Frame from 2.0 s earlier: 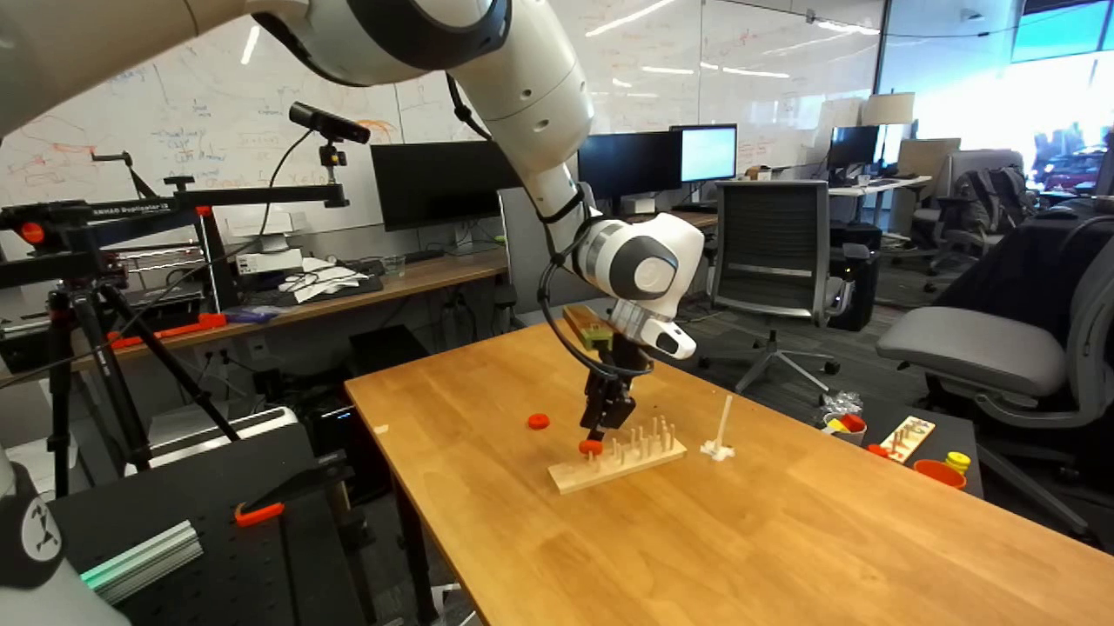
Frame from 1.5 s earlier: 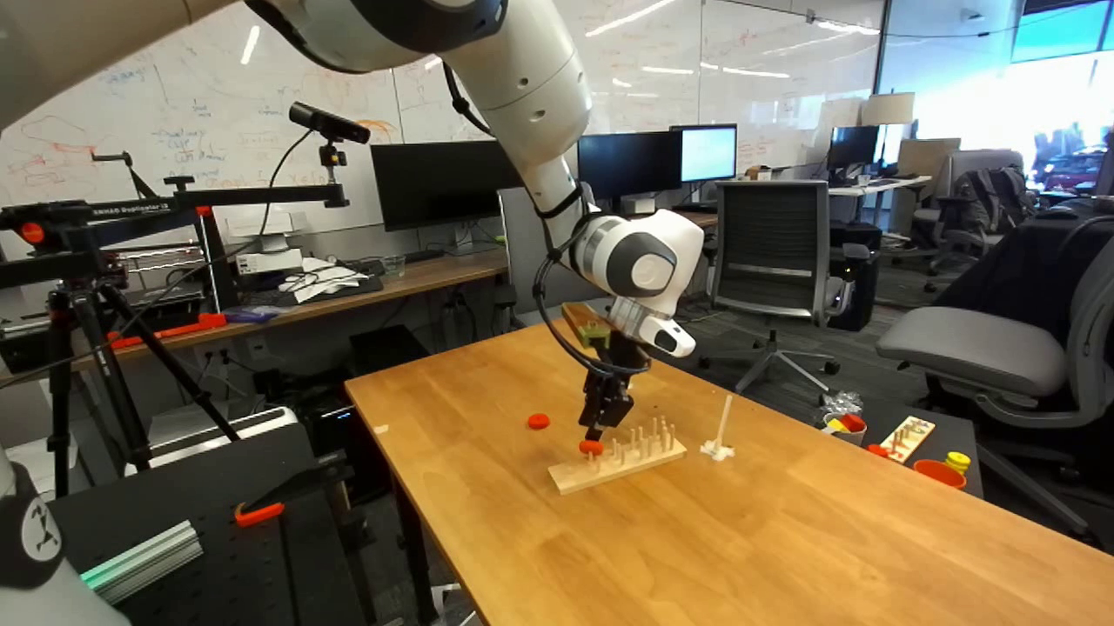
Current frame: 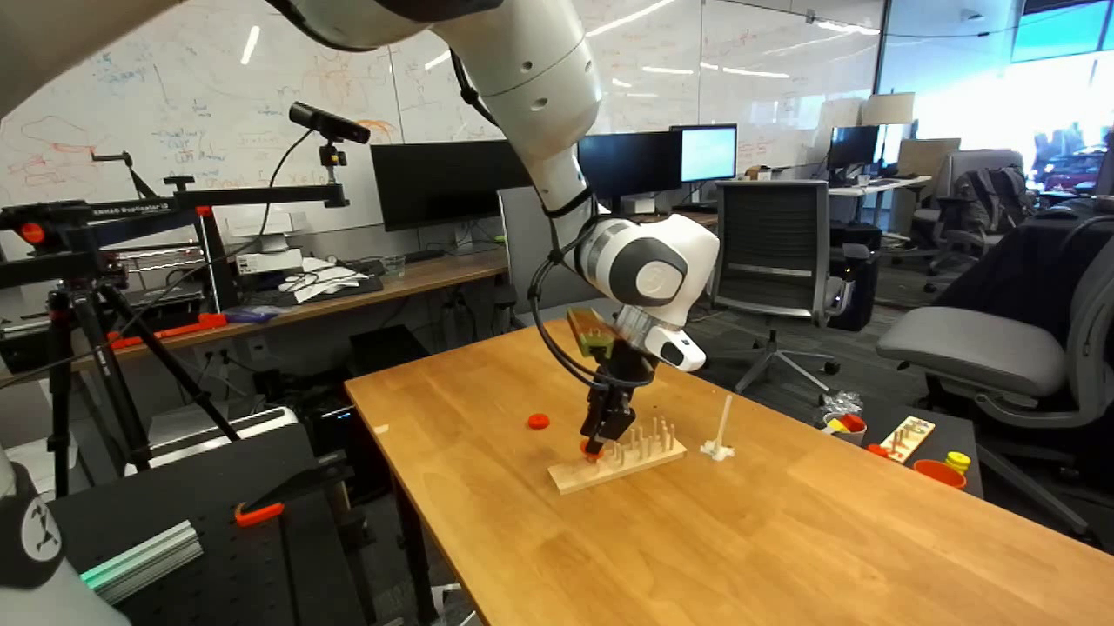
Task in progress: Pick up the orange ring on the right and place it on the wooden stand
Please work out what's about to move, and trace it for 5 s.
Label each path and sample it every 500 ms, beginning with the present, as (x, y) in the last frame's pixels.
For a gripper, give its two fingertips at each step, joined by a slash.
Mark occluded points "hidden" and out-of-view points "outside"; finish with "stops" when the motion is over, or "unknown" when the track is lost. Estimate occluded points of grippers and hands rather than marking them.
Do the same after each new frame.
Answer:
gripper: (592, 453)/(587, 437) (591, 451)/(586, 434) (586, 439)/(580, 423) (584, 439)/(578, 423) (581, 447)/(575, 431) (580, 451)/(575, 435) (617, 402)/(608, 388) (679, 354)/(665, 344) (693, 324)/(678, 315) stops

